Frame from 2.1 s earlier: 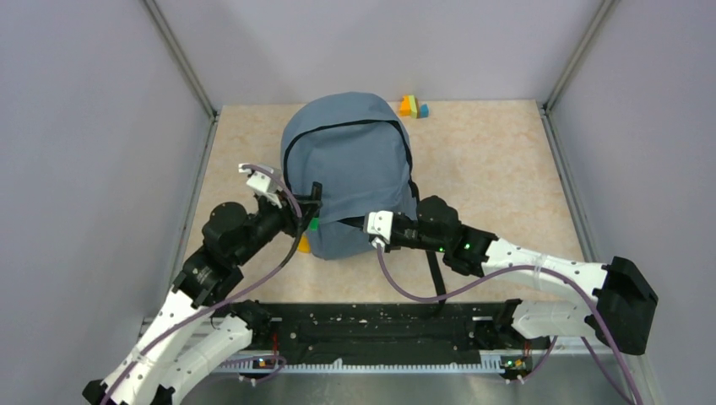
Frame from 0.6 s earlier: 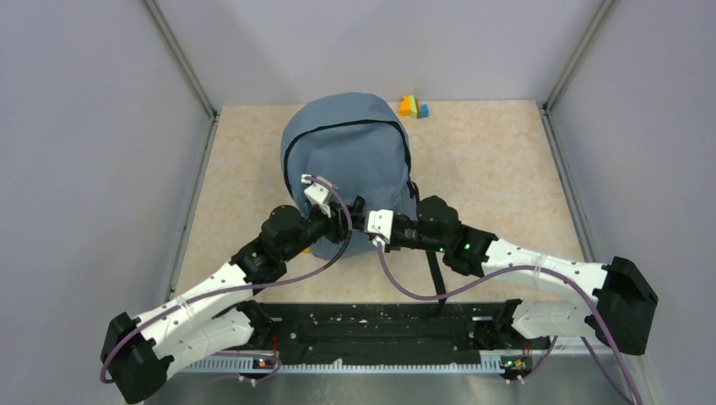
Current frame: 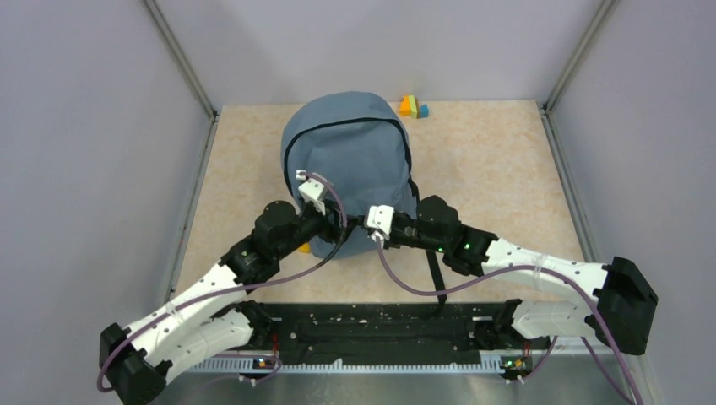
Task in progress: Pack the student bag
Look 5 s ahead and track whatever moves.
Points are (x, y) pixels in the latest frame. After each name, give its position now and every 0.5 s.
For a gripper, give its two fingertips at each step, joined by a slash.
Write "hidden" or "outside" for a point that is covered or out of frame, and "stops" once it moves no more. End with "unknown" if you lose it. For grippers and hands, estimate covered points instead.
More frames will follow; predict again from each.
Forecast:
small yellow-orange block: (304, 245) (304, 245) (304, 245) (304, 245) (304, 245) (304, 245) (314, 256) (313, 257) (313, 257) (309, 255) (309, 234)
robot's left gripper: (340, 205)/(359, 218) (314, 212)/(332, 216) (288, 245)/(310, 238) (277, 254)/(296, 240) (286, 250)/(307, 238) (294, 240)/(315, 232) (302, 255)/(323, 246) (302, 257)/(320, 250) (303, 256)/(319, 251) (305, 249)/(311, 247) (303, 225)/(309, 225)

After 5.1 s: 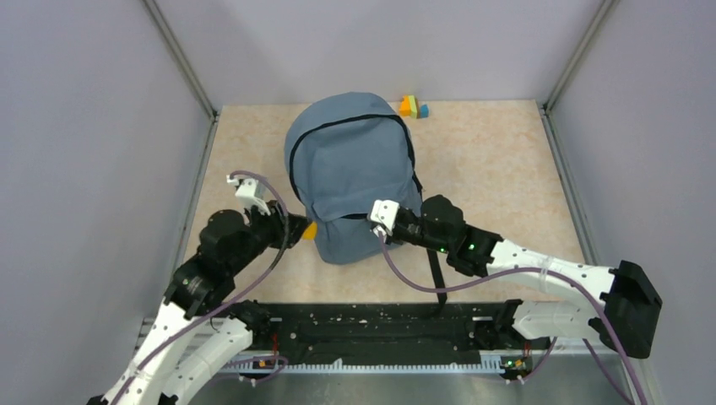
small yellow-orange block: (309, 230) (359, 199) (367, 210) hidden hidden hidden hidden hidden hidden hidden hidden
robot's left gripper: (305, 218)/(310, 219) (359, 185)/(363, 189) (372, 199)/(376, 203) (372, 215)/(376, 219) (344, 196)/(365, 212) (267, 168)/(304, 169) (294, 164)/(296, 164) (301, 166)/(301, 166) (302, 168)/(302, 168) (303, 171)/(303, 171) (311, 174)/(311, 174)
robot's right gripper: (366, 218)/(366, 218) (366, 225)/(366, 224) (366, 226)/(366, 225) (367, 226)/(367, 225) (367, 224)/(367, 224) (367, 224)/(367, 223) (367, 208)/(371, 200) (378, 229)/(381, 222) (356, 225)/(358, 223) (357, 220)/(358, 219) (354, 199)/(357, 197)

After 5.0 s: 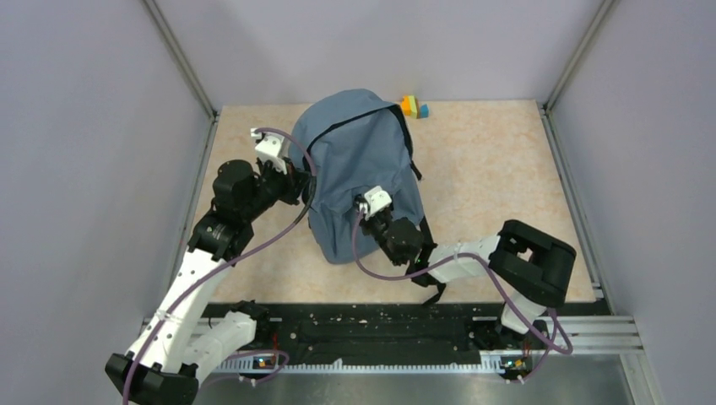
blue-grey backpack: (357, 175) (351, 171) (351, 171) (351, 173) (350, 177) (349, 179) (346, 178) (345, 178) (345, 178) (344, 180) (341, 184)
robot's left gripper: (311, 174)/(311, 174) (308, 175)/(308, 175) (308, 174)/(308, 174) (308, 174)/(308, 174) (310, 176)/(310, 176) (308, 177)/(310, 177) (285, 176)/(311, 194) (346, 206)/(361, 232) (342, 207)/(345, 213) (337, 212)/(337, 212) (344, 223)/(344, 223)
robot's right gripper: (354, 197)/(357, 195) (364, 162)/(380, 155) (400, 174)/(420, 164) (388, 201)/(400, 191) (367, 209)/(368, 208) (350, 217)/(351, 216) (370, 216)/(370, 216) (374, 216)/(375, 215) (375, 218)/(375, 217) (373, 221)/(373, 220) (359, 229)/(359, 229)

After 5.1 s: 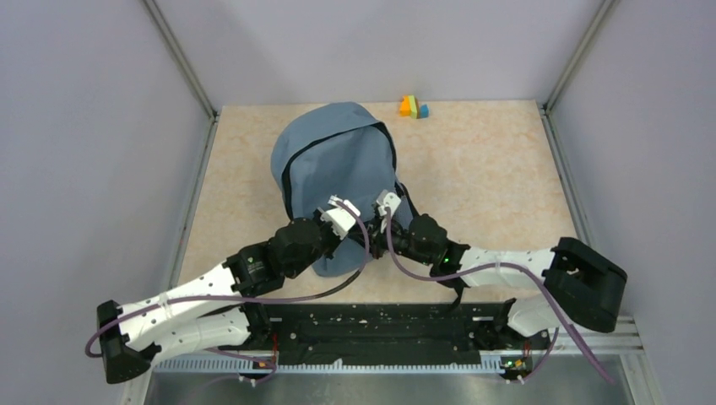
robot's left gripper: (345, 224)/(345, 224) (343, 226)/(343, 226) (338, 225)/(338, 225) (338, 225)/(338, 225) (338, 225)/(338, 225) (337, 225)/(339, 226) (380, 236)/(393, 249) (359, 245)/(379, 252) (350, 232)/(363, 234) (356, 226)/(364, 228) (354, 223)/(354, 223)
robot's right gripper: (347, 233)/(348, 233) (332, 241)/(332, 240) (347, 243)/(358, 222) (395, 217)/(413, 199) (380, 222)/(398, 204) (388, 208)/(390, 207) stops

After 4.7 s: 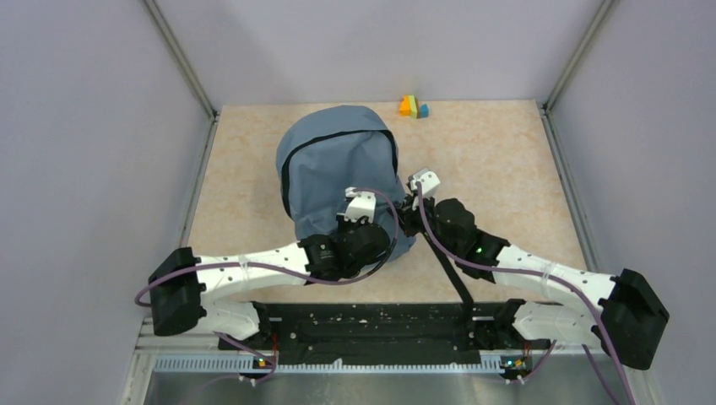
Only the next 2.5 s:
robot's left gripper: (357, 225)/(358, 225) (343, 223)/(343, 223) (312, 232)/(312, 232) (304, 231)/(311, 230) (300, 223)/(332, 233) (239, 210)/(274, 203)
robot's right gripper: (391, 206)/(392, 206) (394, 204)/(395, 203) (399, 200)/(400, 200) (396, 201)/(401, 198) (416, 189)/(447, 177) (479, 177)/(517, 181)

